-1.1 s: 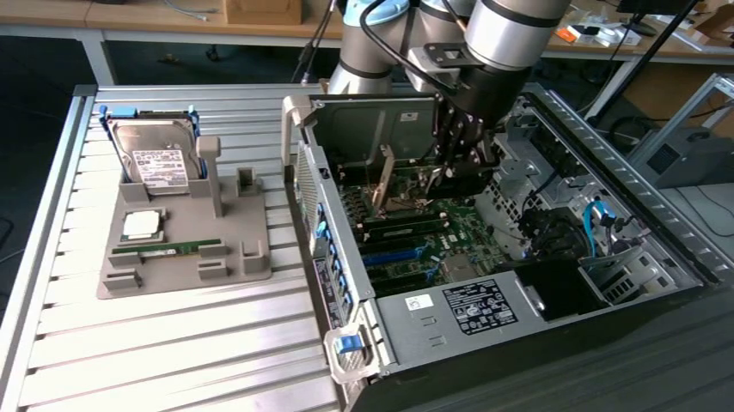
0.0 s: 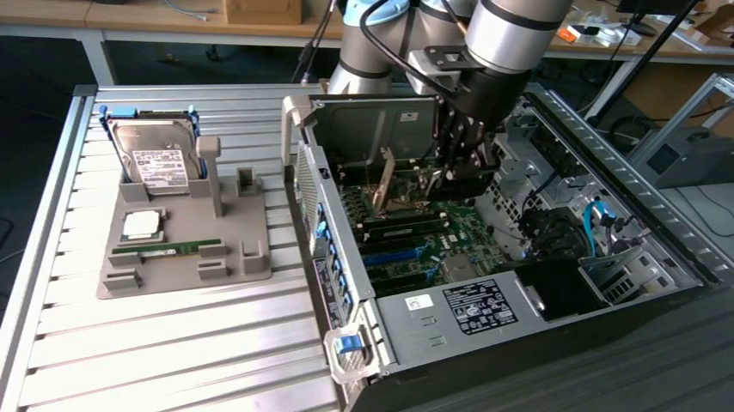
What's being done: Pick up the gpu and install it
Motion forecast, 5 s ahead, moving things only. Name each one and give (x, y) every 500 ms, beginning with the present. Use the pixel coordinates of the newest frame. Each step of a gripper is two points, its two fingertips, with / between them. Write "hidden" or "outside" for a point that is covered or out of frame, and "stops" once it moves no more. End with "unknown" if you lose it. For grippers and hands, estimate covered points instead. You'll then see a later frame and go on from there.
graphics card with metal bracket: (436, 181) (436, 182) (436, 184) (437, 186) (437, 190) (437, 193) (437, 195) stops
gripper: (439, 175)/(444, 184) (439, 176)/(444, 186) (440, 178)/(445, 188) (440, 180)/(445, 190) (441, 185)/(446, 194) (442, 188)/(447, 198) (441, 190)/(446, 200) stops

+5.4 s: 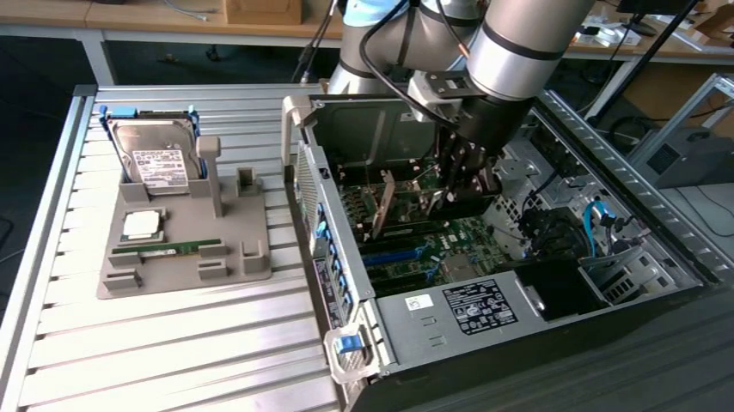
gripper: (440, 195)/(445, 205) (440, 196)/(445, 206) (440, 197)/(444, 207) (439, 197)/(444, 207) (439, 198)/(444, 208) (439, 199)/(443, 209) (438, 201)/(443, 211) (437, 204)/(442, 214) (437, 206)/(442, 216) stops

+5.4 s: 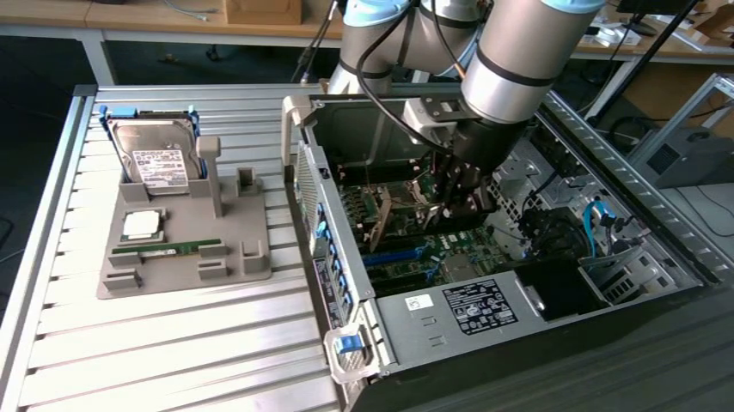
graphics card with metal bracket: (431, 214) (431, 215) (431, 215) (431, 216) (430, 216) (430, 216) (428, 218) (425, 219) (423, 220) (420, 222) (417, 223)
gripper: (437, 210)/(441, 220) (436, 210)/(441, 220) (436, 211)/(441, 221) (436, 211)/(440, 221) (436, 211)/(440, 222) (436, 212)/(440, 222) (434, 212)/(439, 222) (431, 214)/(436, 224) (429, 216)/(433, 227) stops

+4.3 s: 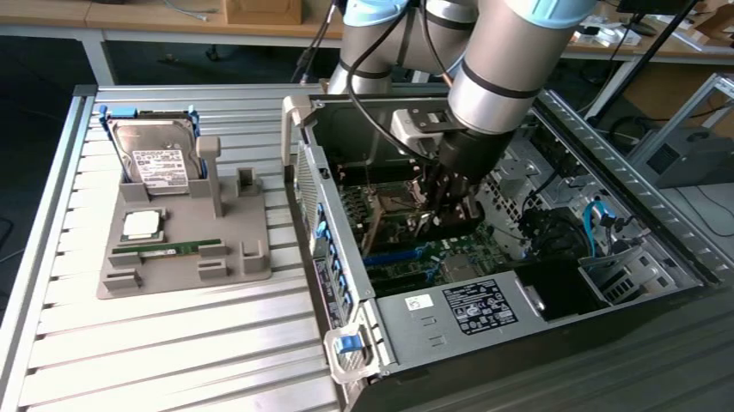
graphics card with metal bracket: (421, 221) (418, 223) (416, 224) (413, 225) (410, 228) (408, 230) (405, 232) stops
gripper: (428, 218)/(432, 228) (425, 219)/(430, 229) (422, 220)/(427, 230) (419, 221)/(424, 231) (416, 223)/(420, 233) (413, 225)/(417, 235) (411, 228)/(415, 238) stops

